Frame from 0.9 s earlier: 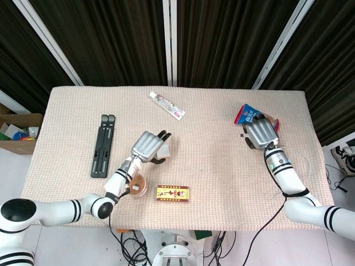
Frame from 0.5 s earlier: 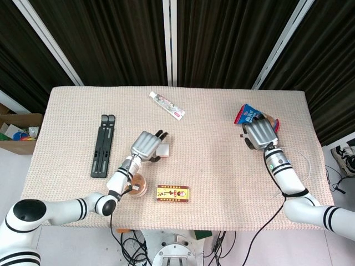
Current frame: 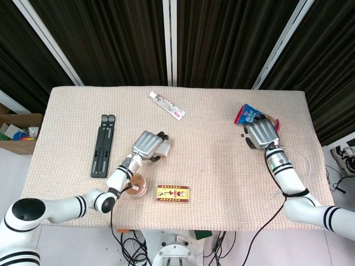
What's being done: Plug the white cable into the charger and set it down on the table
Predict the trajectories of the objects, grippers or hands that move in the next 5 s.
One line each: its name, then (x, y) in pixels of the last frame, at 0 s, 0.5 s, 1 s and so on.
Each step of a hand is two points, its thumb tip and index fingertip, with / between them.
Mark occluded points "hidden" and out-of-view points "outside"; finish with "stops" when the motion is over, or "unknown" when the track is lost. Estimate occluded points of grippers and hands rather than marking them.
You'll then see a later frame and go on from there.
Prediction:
white charger block: (163, 149) (163, 149) (163, 149) (163, 146) (163, 142) (164, 138) (166, 136) (169, 136) stops
white cable: (281, 163) (281, 163) (281, 163) (279, 163) (273, 164) (265, 164) (259, 165) (257, 165) (255, 165) stops
left robot hand: (160, 157)/(168, 137) (160, 155)/(166, 139) (161, 155)/(166, 139) (162, 154)/(165, 137) (162, 150)/(165, 133) (163, 146)/(165, 129) (166, 144)/(167, 127) (169, 144)/(170, 127) stops
right robot hand: (247, 138)/(246, 131) (248, 138)/(247, 131) (247, 138)/(246, 131) (239, 139)/(238, 133) (221, 141)/(219, 135) (201, 141)/(199, 134) (187, 140)/(186, 133) (183, 139)/(182, 133) (181, 140)/(180, 133) stops

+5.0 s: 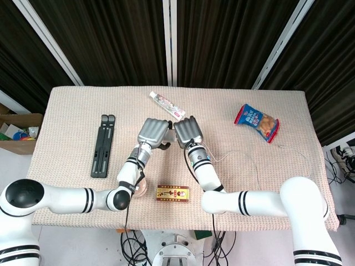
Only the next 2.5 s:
white charger block: (169, 136) (173, 136) (171, 136) (160, 137) (158, 139) (158, 139)
left robot hand: (169, 144)/(171, 126) (173, 144)/(175, 126) (170, 144)/(173, 126) (157, 143)/(162, 126) (131, 144)/(137, 123) (64, 150)/(64, 125)
right robot hand: (179, 139)/(177, 132) (183, 139)/(179, 129) (195, 148)/(188, 114) (228, 149)/(227, 110) (258, 155)/(264, 117) (284, 160)/(294, 124)

